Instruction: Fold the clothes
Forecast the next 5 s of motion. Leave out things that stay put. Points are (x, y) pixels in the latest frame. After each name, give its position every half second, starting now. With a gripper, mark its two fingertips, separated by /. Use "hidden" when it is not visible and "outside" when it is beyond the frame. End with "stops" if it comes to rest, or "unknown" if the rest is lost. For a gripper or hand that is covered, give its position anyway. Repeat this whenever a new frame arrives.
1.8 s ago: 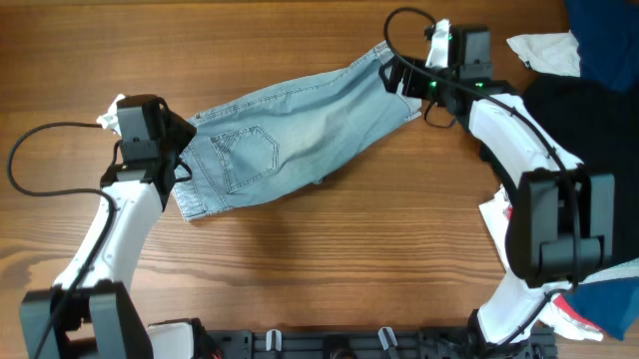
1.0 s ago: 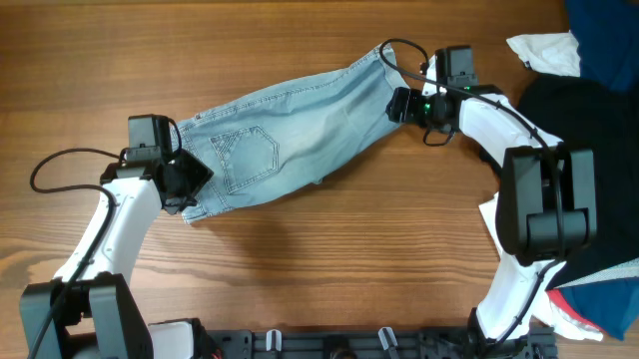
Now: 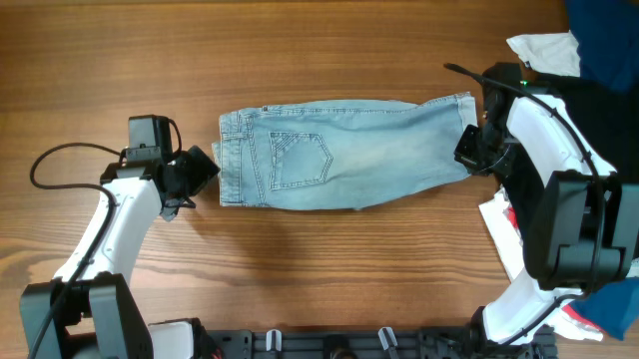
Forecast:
light blue denim shorts: (339, 154) (341, 153) (343, 153) (327, 155) (305, 156) (286, 156) (283, 164) (310, 167) (326, 171) (332, 175) (335, 177)
robot's left gripper: (174, 193)/(206, 164) (212, 180)/(238, 155) (226, 175)/(239, 162) (206, 172)/(206, 171) (195, 159)/(196, 159) (184, 136)/(185, 136) (194, 138)/(195, 138) (258, 139)/(258, 139) (298, 154)/(298, 153) (337, 145)/(338, 145) (320, 144)/(350, 138)
robot's right gripper: (473, 171)/(473, 172) (473, 172)/(473, 172) (473, 172)/(473, 172) (461, 138)/(464, 139) (334, 161)/(334, 160) (273, 204)/(274, 204) (327, 162)/(327, 162) (393, 161)/(393, 161) (393, 169)/(394, 169) (393, 170)/(394, 170) (395, 178)/(403, 179)

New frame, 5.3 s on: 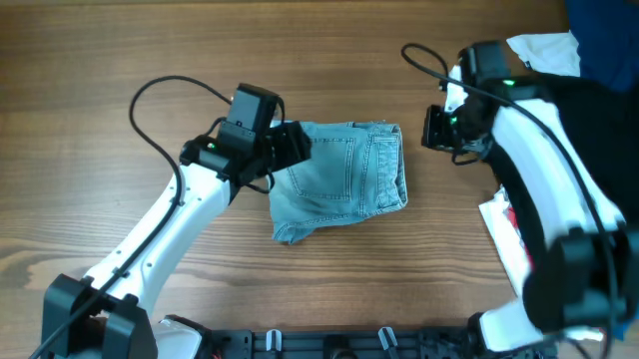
light blue denim shorts: (336, 177) (335, 178) (333, 193) (334, 204) (334, 204) (334, 204) (277, 189) (178, 156) (137, 140) (135, 136) (118, 143)
robot's left gripper: (274, 148)/(303, 139) (258, 103)/(289, 97) (261, 175)/(261, 175) (248, 211)/(264, 206) (269, 142)/(307, 148) (300, 150)/(330, 163) (260, 151)/(262, 151) (86, 136)/(90, 132) (94, 91)/(134, 66) (198, 130)/(238, 114) (160, 174)/(199, 152)
robot's right gripper: (422, 141)/(430, 143) (374, 194)/(380, 194) (378, 162)/(384, 162) (387, 154)/(400, 153) (408, 156)/(425, 156) (410, 159)/(427, 160) (410, 160)/(428, 162) (412, 165)/(429, 167) (412, 167)/(430, 168) stops

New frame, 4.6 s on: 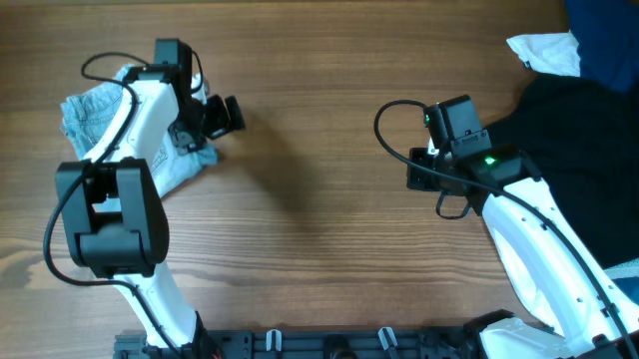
light blue denim shorts: (135, 136) (113, 145) (104, 149) stops
robot's left gripper: (199, 139)/(239, 124) (149, 177)/(188, 153) (184, 141)/(229, 130) (176, 171)/(228, 160) (148, 215)/(209, 212) (150, 235)/(210, 231) (150, 235)/(210, 232) (150, 236)/(210, 232) (150, 236)/(210, 232) (150, 236)/(210, 232) (158, 233)/(214, 229)
robot's right gripper: (413, 169)/(430, 170) (414, 171)/(431, 172) (402, 148)/(427, 148) (411, 140)/(461, 143) (433, 204)/(482, 211) (432, 205)/(479, 217) (440, 193)/(490, 195) (440, 188)/(494, 177) stops

